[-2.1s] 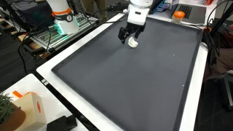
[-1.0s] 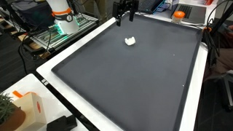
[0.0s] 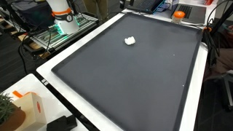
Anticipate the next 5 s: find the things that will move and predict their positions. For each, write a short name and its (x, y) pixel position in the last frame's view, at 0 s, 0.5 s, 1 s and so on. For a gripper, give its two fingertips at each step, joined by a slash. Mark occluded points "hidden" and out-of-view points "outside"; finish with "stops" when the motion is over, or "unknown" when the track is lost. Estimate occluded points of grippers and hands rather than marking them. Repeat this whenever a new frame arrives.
gripper: (122, 9)/(131, 6) (131, 15)/(137, 11) (132, 13)/(138, 9) (134, 18)/(140, 14) (133, 30)/(139, 26) (133, 34)/(139, 29) (131, 32)/(137, 28) (132, 34)/(138, 30) (136, 34)/(142, 30) (141, 32)/(147, 27) (144, 34)/(149, 29)

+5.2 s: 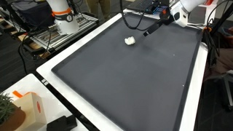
gripper: (144, 35)/(149, 30) (144, 39)/(147, 34) (146, 41)/(149, 36) (142, 38)/(145, 32) (138, 35)/(142, 29) (137, 35)/(142, 29) (136, 35)/(142, 28) (134, 31)/(140, 24) (135, 32)/(142, 24) (133, 36)/(141, 30) (130, 37)/(139, 30)

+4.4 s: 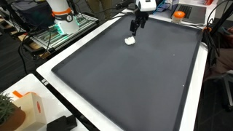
gripper: (134, 35)/(142, 28) (130, 37)/(138, 31) (131, 38)/(140, 31) (126, 39)/(136, 32) (124, 38)/(134, 29) (126, 38)/(135, 29) (128, 37)/(137, 28) (129, 35)/(135, 27) (128, 32)/(133, 26) stops

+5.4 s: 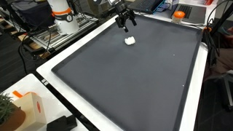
gripper: (128, 31)/(135, 25) (127, 33)/(134, 28) (126, 35)/(133, 30) (126, 36)/(133, 30) (123, 37)/(131, 31) (129, 28)/(135, 18) (127, 5)/outside (126, 4)/outside (124, 26)/(133, 13) (118, 41)/(124, 27) (119, 42)/(125, 29)

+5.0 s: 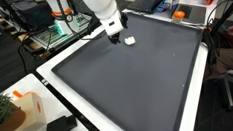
white dough lump: (130, 41) (130, 41) (130, 41) (130, 41) (131, 41) (133, 42) (133, 44) (133, 46) stops
gripper: (119, 42)/(125, 29) (122, 42)/(126, 32) (123, 43)/(128, 33) (125, 44)/(130, 36) (126, 44)/(131, 38) (128, 43)/(130, 41) (129, 46)/(130, 45) (129, 48)/(130, 47) (130, 53)/(131, 52) (125, 55)/(131, 50) (122, 54)/(131, 45)

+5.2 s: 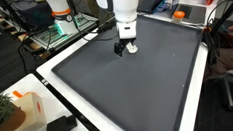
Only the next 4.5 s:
gripper: (121, 56)/(130, 48) (125, 52)/(134, 44) (125, 52)/(132, 45) (124, 52)/(130, 46) (126, 52)/(133, 44) (124, 47)/(133, 38) (117, 14)/(126, 9) (123, 9)/(129, 4) (129, 10)/(137, 6) (132, 27)/(140, 23)

